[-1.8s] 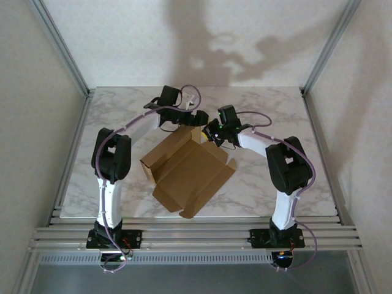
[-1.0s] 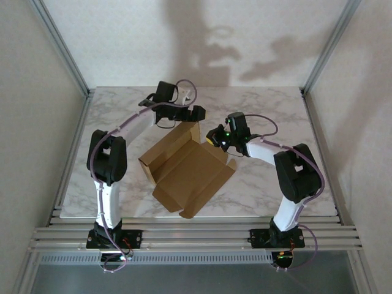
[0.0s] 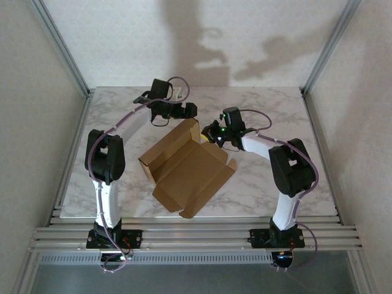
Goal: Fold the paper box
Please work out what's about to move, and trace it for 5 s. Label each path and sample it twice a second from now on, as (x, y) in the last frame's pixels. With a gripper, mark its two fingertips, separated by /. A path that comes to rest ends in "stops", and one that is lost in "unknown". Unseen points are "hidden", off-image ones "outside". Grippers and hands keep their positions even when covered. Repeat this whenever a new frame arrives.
brown cardboard box: (186, 168) (186, 169) (188, 168) (190, 168) (190, 167) (190, 167) (190, 167) (190, 167) (187, 164) (184, 160) (181, 157)
robot's left gripper: (180, 114)/(196, 113) (181, 117)/(198, 116) (183, 118)/(199, 117) (182, 120)/(197, 118) (182, 120)/(198, 118) (175, 112)/(192, 110) (167, 127)/(185, 130) (165, 139)/(184, 144) (163, 138)/(182, 144) (159, 139)/(178, 144) (158, 138)/(176, 141)
robot's right gripper: (201, 134)/(201, 134) (200, 133)/(200, 133) (198, 134)/(198, 134) (197, 132)/(197, 132) (197, 132)/(197, 132) (210, 151)/(214, 154) (231, 165)/(238, 168) (231, 159)/(240, 161) (228, 150)/(236, 151) (231, 154)/(233, 154) (230, 145)/(230, 145)

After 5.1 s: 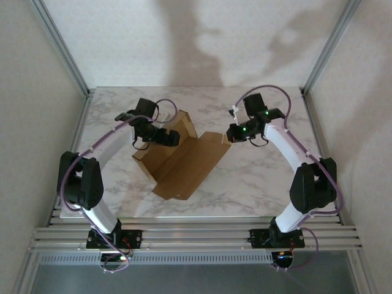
brown cardboard box: (180, 156) (182, 156) (184, 157) (187, 159) (189, 161) (207, 155) (219, 152) (221, 154) (220, 154) (221, 152) (221, 148)
robot's left gripper: (159, 139)/(177, 141) (162, 143)/(179, 143) (158, 150)/(175, 148) (158, 158)/(175, 152) (167, 184)/(184, 178) (200, 190)/(215, 184) (230, 169)/(244, 166) (194, 148)/(212, 148) (175, 140)/(195, 144) (171, 127)/(191, 132) (180, 126)/(189, 131)
robot's right gripper: (229, 138)/(229, 138) (215, 112)/(222, 111) (221, 125)/(237, 125) (218, 134)/(234, 137) (218, 137)/(236, 141) (223, 141)/(243, 142) (249, 138)/(274, 141) (243, 149)/(264, 151) (240, 150)/(261, 148) (246, 146)/(269, 143) (247, 135)/(268, 132)

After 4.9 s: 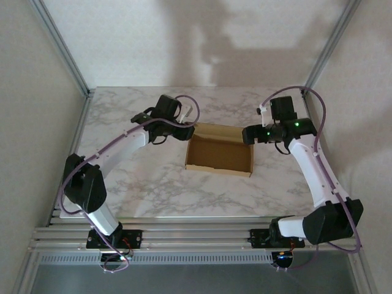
brown cardboard box: (221, 149) (222, 146) (223, 144) (225, 141) (227, 142) (226, 141) (224, 141) (223, 146) (223, 149) (222, 152) (222, 153)
robot's left gripper: (179, 125)/(190, 131) (181, 124)/(187, 127) (182, 124)/(187, 126) (184, 123)/(188, 125) (187, 124)/(193, 127) (189, 123)/(194, 125) (194, 127)/(197, 129) (189, 130)/(191, 131) (191, 138)/(193, 138) (188, 143)/(191, 144) (187, 147)/(190, 148)
robot's right gripper: (247, 137)/(269, 134) (247, 134)/(266, 131) (253, 127)/(270, 125) (256, 131)/(267, 129) (259, 137)/(268, 136) (263, 135)/(266, 135) (260, 135)/(262, 135) (258, 141)/(259, 141) (258, 145)/(259, 145) (256, 150)/(256, 150) (256, 156)/(256, 157)

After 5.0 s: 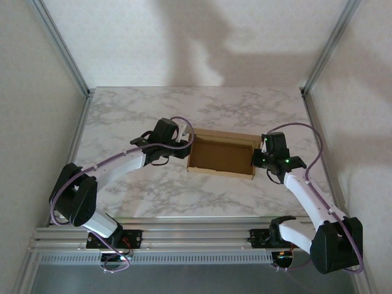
robot's left gripper: (187, 147)/(190, 148) (186, 143)/(193, 145) (185, 141)/(194, 144) (187, 137)/(196, 140) (191, 132)/(198, 133) (194, 132)/(196, 133) (195, 133)/(197, 133) (196, 138)/(198, 138) (194, 148)/(198, 148) (185, 148)/(198, 150) (169, 138)/(186, 138)
robot's right gripper: (256, 156)/(256, 156) (255, 157)/(255, 158) (253, 155)/(258, 156) (255, 149)/(271, 152) (252, 141)/(266, 141) (257, 141)/(261, 141) (259, 142)/(261, 142) (262, 149)/(263, 149) (261, 155)/(263, 155) (260, 156)/(262, 157) (258, 157)/(259, 157)

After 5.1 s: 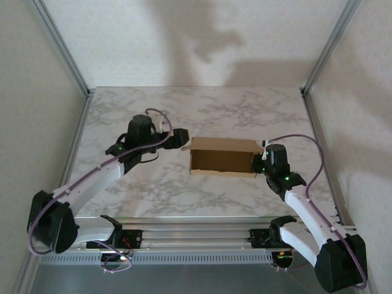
brown cardboard box: (224, 157) (209, 153) (209, 153) (209, 153) (209, 155) (209, 156) (209, 156) (208, 156) (208, 156) (207, 155) (208, 153)
robot's left gripper: (173, 134)/(188, 134) (183, 140)/(191, 139) (183, 144)/(189, 144) (184, 150)/(190, 150) (183, 154)/(189, 154) (184, 156)/(190, 156) (181, 154)/(191, 154) (169, 151)/(187, 150) (173, 161)/(190, 160) (175, 161)/(191, 161) (174, 147)/(190, 146)
robot's right gripper: (256, 158)/(257, 158) (238, 165)/(241, 165) (238, 165)/(252, 166) (226, 154)/(239, 155) (224, 151)/(237, 155) (224, 157)/(236, 161) (224, 156)/(238, 161) (229, 154)/(245, 160) (227, 158)/(243, 165) (226, 157)/(241, 164) (228, 150)/(243, 156)

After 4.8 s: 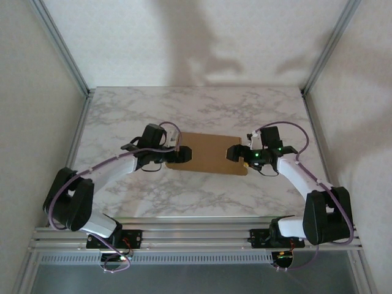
robot's left gripper: (174, 156)/(191, 155) (173, 145)/(190, 144) (174, 146)/(189, 141) (172, 143)/(187, 135) (170, 136)/(185, 127) (159, 128)/(175, 122) (151, 125)/(167, 126) (157, 127)/(168, 131) (165, 126)/(173, 129) (169, 130)/(174, 132) (174, 130)/(175, 130)
robot's right gripper: (227, 156)/(242, 163) (230, 144)/(245, 152) (231, 139)/(247, 150) (229, 139)/(244, 151) (232, 132)/(246, 144) (235, 132)/(251, 141) (244, 136)/(255, 138) (243, 140)/(252, 139) (244, 140)/(250, 140) (245, 140)/(249, 140) (245, 140)/(247, 140)

